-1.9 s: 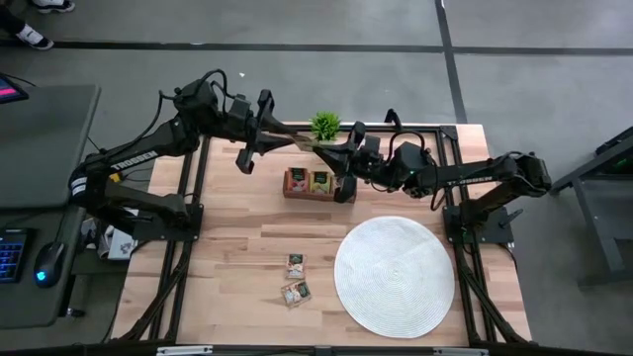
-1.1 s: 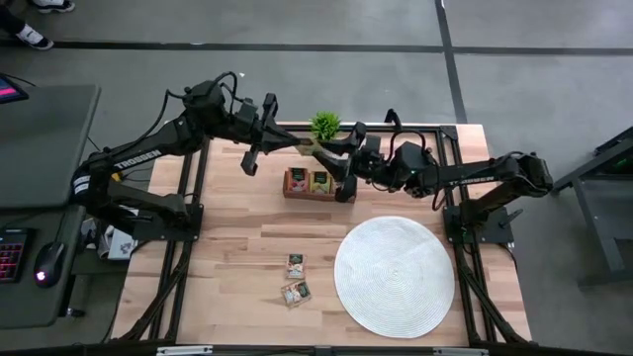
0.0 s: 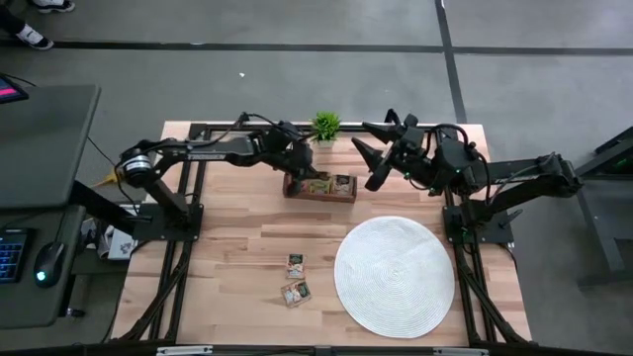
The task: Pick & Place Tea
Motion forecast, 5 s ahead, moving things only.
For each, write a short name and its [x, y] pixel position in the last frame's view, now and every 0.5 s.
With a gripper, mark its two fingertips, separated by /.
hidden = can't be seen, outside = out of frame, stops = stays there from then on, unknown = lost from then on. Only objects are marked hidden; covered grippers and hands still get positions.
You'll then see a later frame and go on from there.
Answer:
robot's left gripper: [320, 177]/[320, 177] [319, 176]/[319, 176] [319, 175]/[319, 175] [320, 174]/[320, 177] [306, 171]/[306, 176] [283, 208]/[284, 214] [279, 255]/[280, 261] [292, 275]/[293, 280] stops
robot's right gripper: [352, 139]/[361, 125] [351, 140]/[360, 126] [350, 143]/[359, 128] [350, 144]/[358, 129] [345, 170]/[351, 155] [328, 218]/[332, 203] [314, 241]/[316, 227] [311, 248]/[313, 234] [310, 248]/[313, 235] [307, 255]/[311, 246] [304, 255]/[310, 249]

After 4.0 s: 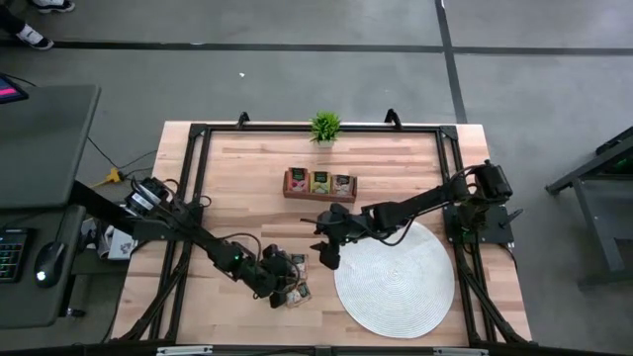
beige tea packet: [297, 266] [297, 266] [298, 266] [298, 266] [298, 266] [299, 266] [299, 261] [297, 250] [318, 213] [341, 180] [344, 182]
robot's left gripper: [291, 276]/[292, 282] [290, 276]/[291, 282] [290, 276]/[291, 281] [290, 276]/[291, 281] [291, 275]/[292, 280] [294, 273]/[295, 279] [294, 275]/[295, 280] [289, 267]/[289, 273] [265, 227]/[267, 233] [268, 213]/[269, 219] [281, 214]/[281, 220]
robot's right gripper: [310, 248]/[313, 235] [307, 255]/[311, 246] [304, 255]/[310, 249] [304, 266]/[310, 261] [304, 265]/[309, 261] [302, 263]/[305, 259] [302, 259]/[302, 259] [301, 251]/[301, 251] [311, 208]/[311, 208] [343, 177]/[343, 177] [349, 176]/[349, 176]

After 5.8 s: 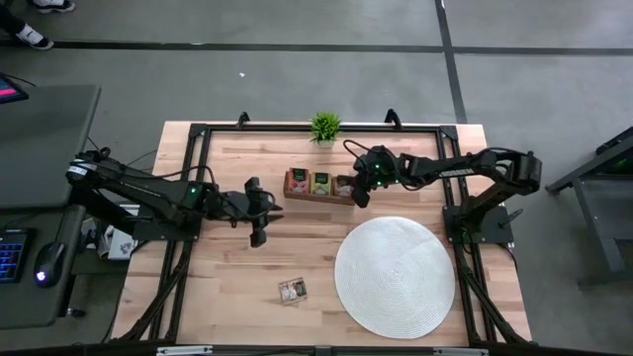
robot's left gripper: [283, 210]/[284, 216] [282, 208]/[283, 214] [278, 210]/[279, 216] [287, 236]/[288, 241] [286, 255]/[287, 260] [288, 280]/[289, 286] stops
robot's right gripper: [347, 183]/[347, 183] [347, 183]/[347, 182] [340, 183]/[343, 175] [331, 183]/[332, 173] [329, 203]/[328, 192] [328, 234]/[327, 222] [318, 267]/[319, 255] [316, 269]/[319, 258] [315, 270]/[320, 262] [312, 283]/[319, 278] [303, 288]/[310, 284]

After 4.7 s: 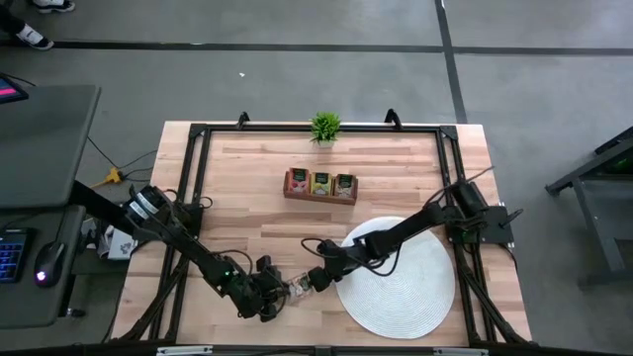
beige tea packet: [298, 288] [298, 287] [299, 285] [312, 263] [335, 218] [344, 184] stops
robot's left gripper: [285, 284]/[286, 290] [285, 283]/[286, 289] [286, 288]/[286, 294] [280, 283]/[280, 289] [280, 276]/[280, 282] [282, 267]/[284, 273] [282, 265]/[284, 270] [283, 261]/[285, 266] [284, 257]/[286, 262] [277, 237]/[279, 242] [253, 200]/[256, 205]
robot's right gripper: [310, 284]/[317, 280] [298, 293]/[304, 288] [303, 290]/[303, 290] [311, 275]/[311, 275] [350, 211]/[350, 211] [351, 184]/[351, 184] [350, 186]/[350, 186] [347, 190]/[347, 190] [349, 190]/[348, 184] [357, 182]/[356, 170] [391, 179]/[393, 168]

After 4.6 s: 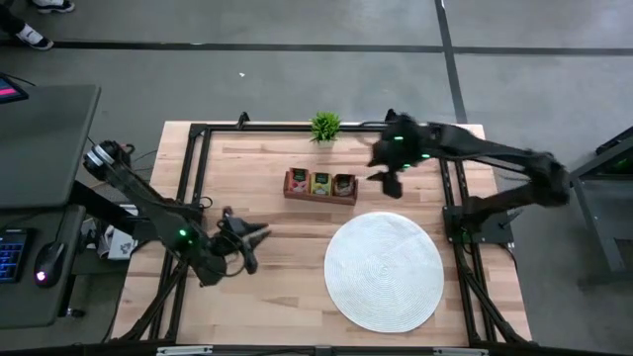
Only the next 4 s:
robot's left gripper: [270, 228]/[273, 233] [259, 200]/[262, 205] [267, 187]/[268, 192] [248, 183]/[247, 188] [247, 173]/[249, 178] [246, 171]/[248, 175] [239, 157]/[242, 163] [241, 162]/[243, 168] [246, 169]/[248, 175]
robot's right gripper: [364, 179]/[364, 168] [392, 178]/[394, 168] [390, 160]/[393, 154] [392, 154]/[396, 150] [387, 167]/[391, 162] [388, 171]/[393, 164] [396, 175]/[399, 167] [398, 187]/[399, 178] [398, 188]/[399, 179]

